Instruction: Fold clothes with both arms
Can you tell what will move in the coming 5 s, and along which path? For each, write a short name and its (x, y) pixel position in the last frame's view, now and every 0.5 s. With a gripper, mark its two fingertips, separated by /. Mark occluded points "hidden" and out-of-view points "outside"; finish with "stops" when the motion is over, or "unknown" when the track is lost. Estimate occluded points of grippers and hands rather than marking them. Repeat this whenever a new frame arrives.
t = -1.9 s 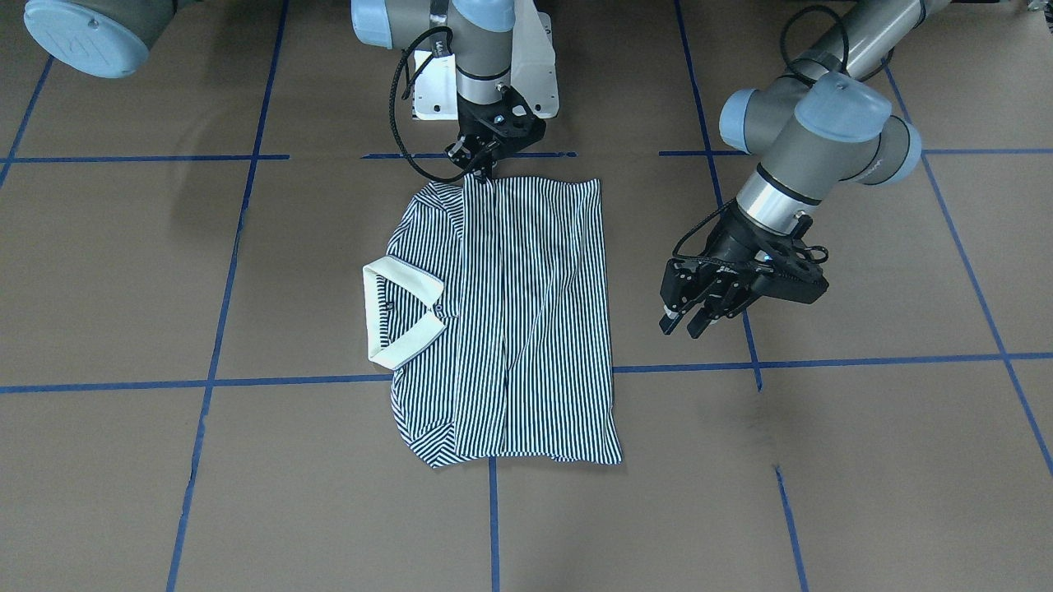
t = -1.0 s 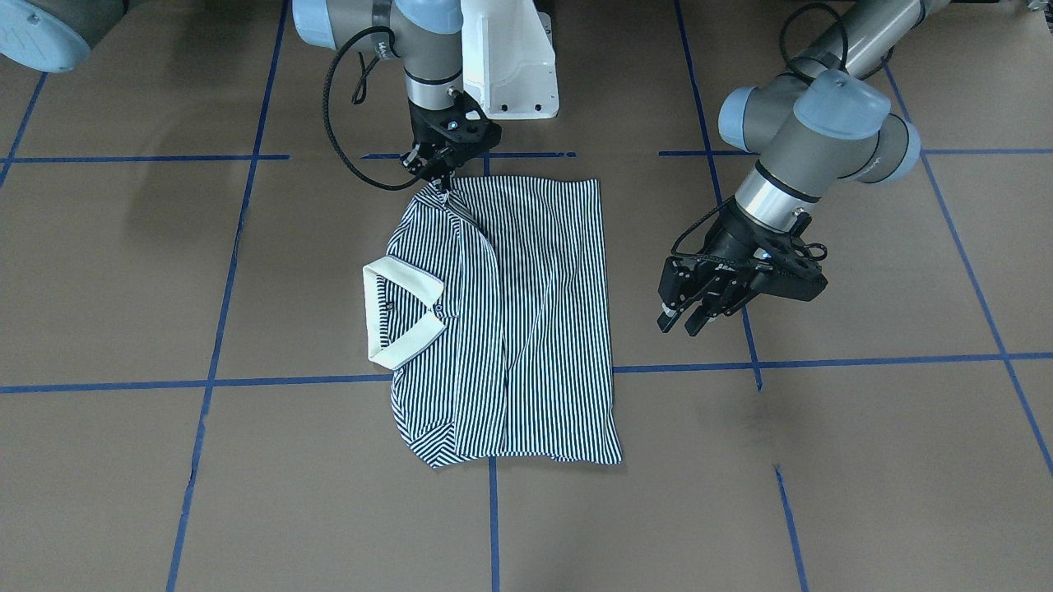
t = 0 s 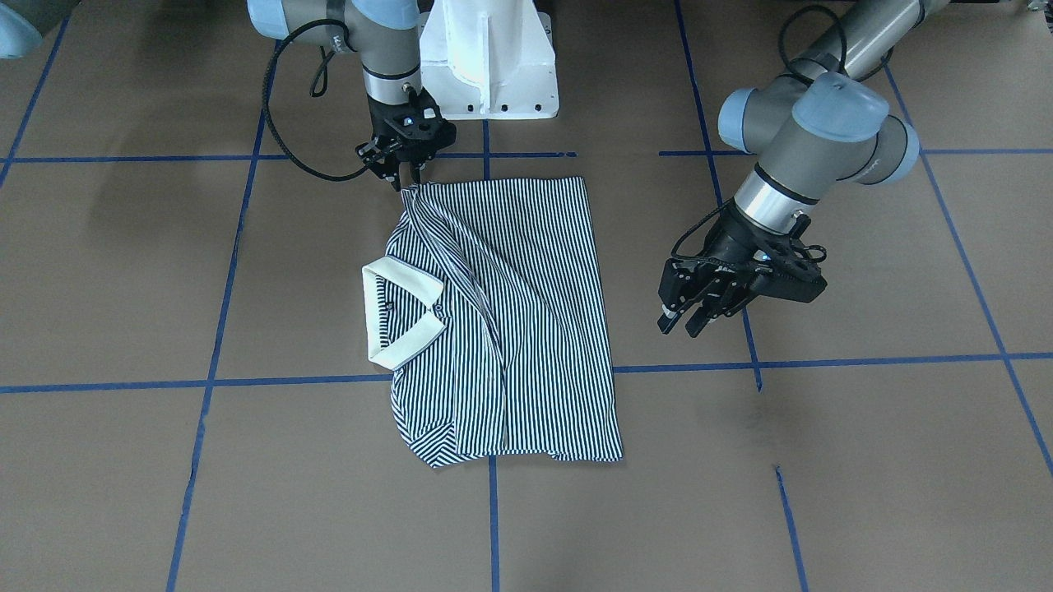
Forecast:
robot's left gripper: (688, 335)/(662, 332) (690, 334)/(664, 330) (720, 307)/(696, 303) (725, 299)/(702, 295) (725, 299)/(701, 295) (724, 299)/(700, 295) (721, 299)/(698, 295) (719, 299)/(695, 295) (720, 299)/(696, 294) (734, 270)/(710, 264) (740, 259)/(716, 252)
robot's right gripper: (417, 182)/(400, 189) (444, 206)/(392, 223) (491, 267)/(438, 285) (498, 289)/(453, 304) (490, 295)/(458, 305) (476, 300)/(475, 301) (458, 308)/(457, 308) (417, 297)/(408, 300) (423, 308)/(384, 319) (488, 350)/(428, 365) (501, 385)/(441, 397)

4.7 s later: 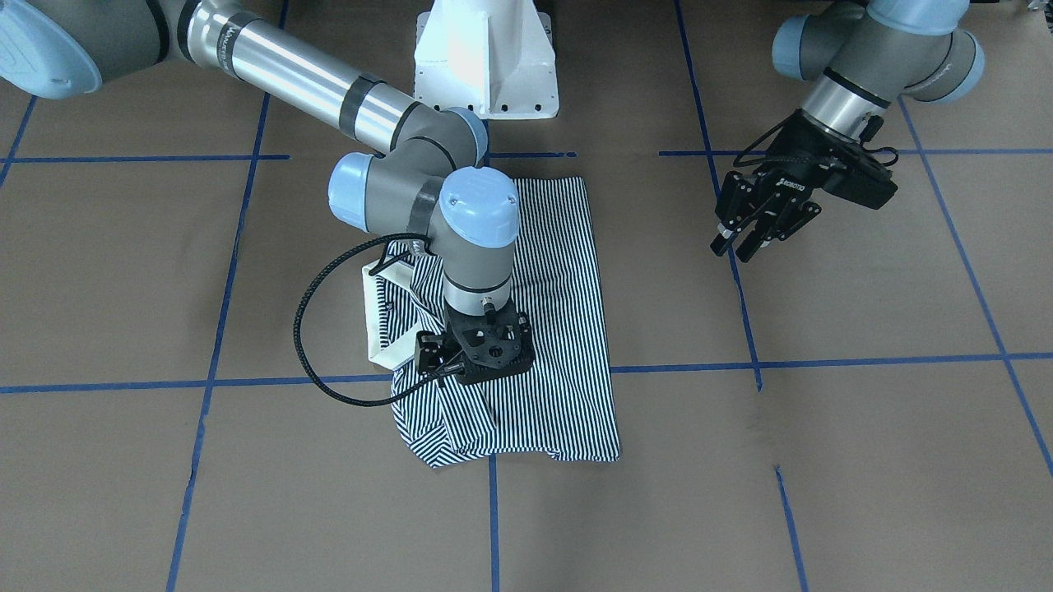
robot's left gripper: (739, 261)/(715, 255) (741, 259)/(717, 252) (743, 259)/(719, 252) (742, 258)/(718, 252) (742, 257)/(718, 250) (739, 230)/(715, 223) stops
robot's right gripper: (503, 369)/(443, 382) (492, 394)/(432, 404) (470, 413)/(409, 424) (366, 449)/(299, 468) (342, 452)/(272, 474) (400, 355)/(334, 364) (427, 239)/(378, 231) (427, 218)/(387, 205) (434, 213)/(404, 202) (437, 216)/(410, 205) (422, 209)/(421, 209)

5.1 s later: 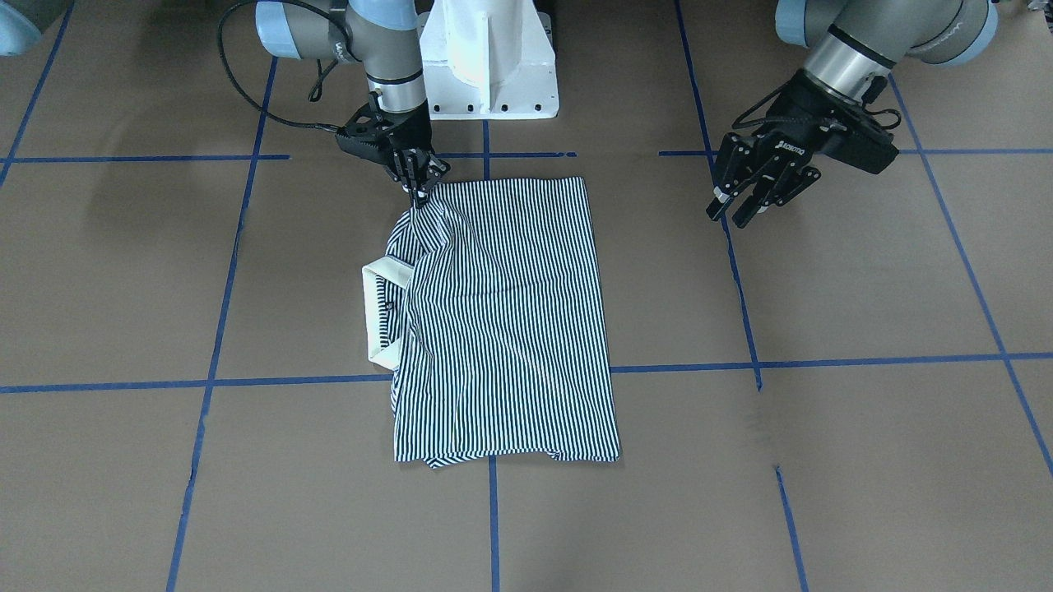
striped shirt with white collar: (497, 322) (491, 312) (488, 306) (486, 303) (484, 300) (484, 299) (484, 299) (484, 299) (482, 286) (481, 270) (482, 298)
robot's left gripper: (735, 226)/(710, 219) (716, 226)/(693, 222) (634, 205)/(611, 207) (583, 178)/(556, 184) (578, 173)/(550, 181) (573, 168)/(548, 175) (568, 171)/(551, 176) (558, 170)/(558, 170) (551, 117)/(551, 118) (569, 142)/(568, 142) (574, 218)/(574, 218)
robot's right gripper: (422, 206)/(420, 206) (413, 187)/(411, 186) (402, 170)/(400, 169) (402, 169)/(400, 169) (404, 168)/(402, 168) (404, 168)/(402, 167) (404, 168)/(402, 167) (402, 169)/(400, 168) (397, 137)/(395, 137) (390, 167)/(388, 166) (393, 263)/(391, 262)

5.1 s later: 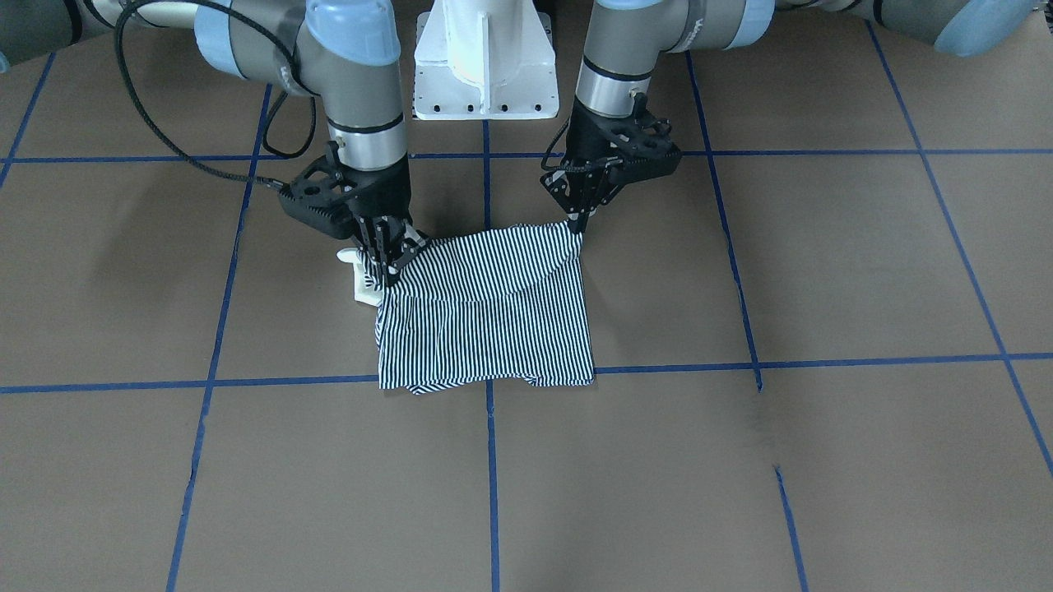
robot's left gripper: (575, 234)/(574, 234) (592, 329)/(586, 330) (619, 360)/(585, 367) (547, 295)/(547, 295) (537, 289)/(537, 289) (537, 363)/(537, 363) (569, 423)/(569, 423) (646, 394)/(645, 394) (703, 377)/(703, 377) (713, 365)/(713, 365) (713, 362)/(713, 362)
robot's right gripper: (392, 284)/(390, 283) (399, 380)/(385, 373) (394, 434)/(342, 412) (382, 402)/(323, 381) (376, 393)/(317, 373) (350, 371)/(293, 352) (349, 360)/(293, 342) (428, 276)/(384, 265) (473, 278)/(471, 278) (499, 312)/(499, 312) (480, 376)/(480, 376)

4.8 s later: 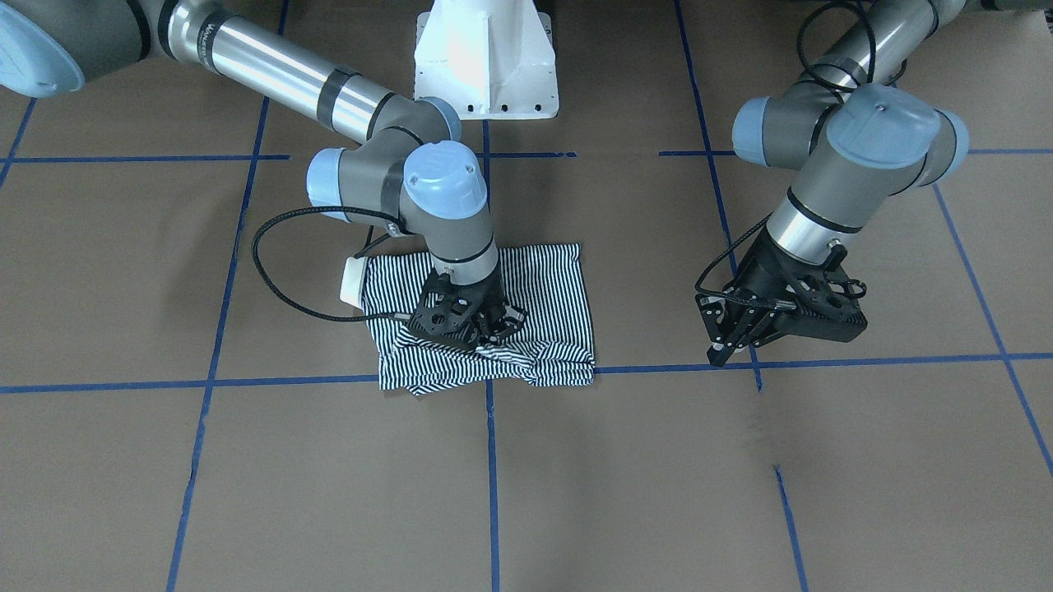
robot's left gripper: (713, 363)/(713, 363) (715, 356)/(715, 356) (711, 352)/(711, 352) (711, 354)/(711, 354) (708, 352)/(708, 352) (708, 352)/(708, 352) (704, 356)/(704, 356) (635, 352)/(635, 352) (560, 328)/(560, 328) (540, 342)/(540, 342) (555, 388)/(554, 388)
robot's right gripper: (491, 346)/(491, 346) (431, 440)/(431, 440) (414, 421)/(414, 421) (451, 322)/(451, 322) (436, 329)/(436, 329) (410, 389)/(410, 389) (381, 429)/(381, 429) (261, 454)/(261, 454) (147, 446)/(147, 446) (123, 428)/(123, 428) (115, 416)/(115, 416)

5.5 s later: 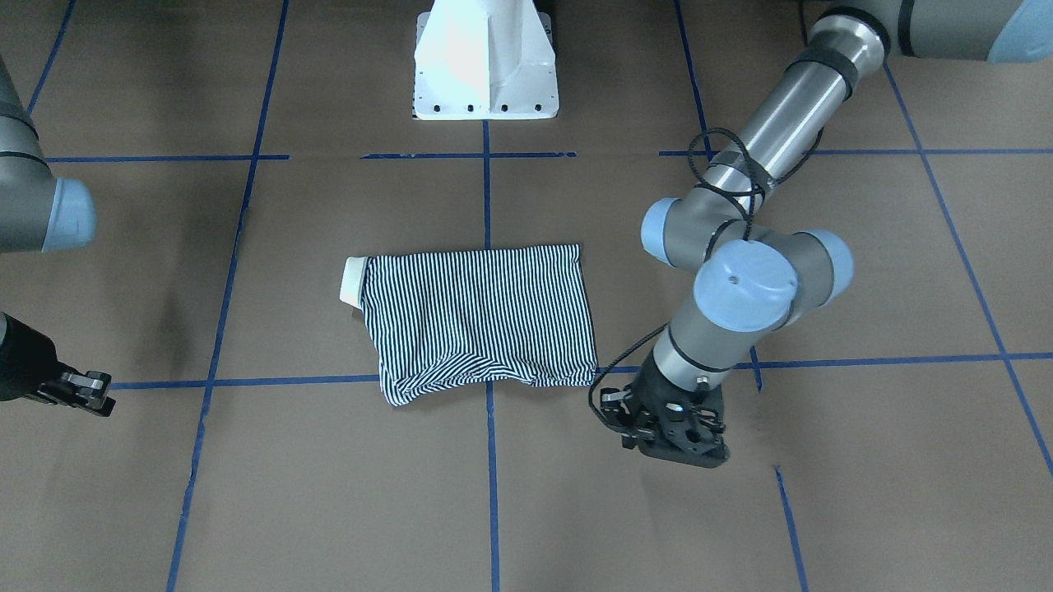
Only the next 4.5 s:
robot's left gripper: (622, 442)/(621, 442) (781, 431)/(780, 431) (1003, 356)/(992, 353) outside outside outside outside outside outside outside
robot's right gripper: (109, 411)/(109, 411) (10, 407)/(9, 407) outside outside outside outside outside outside stops

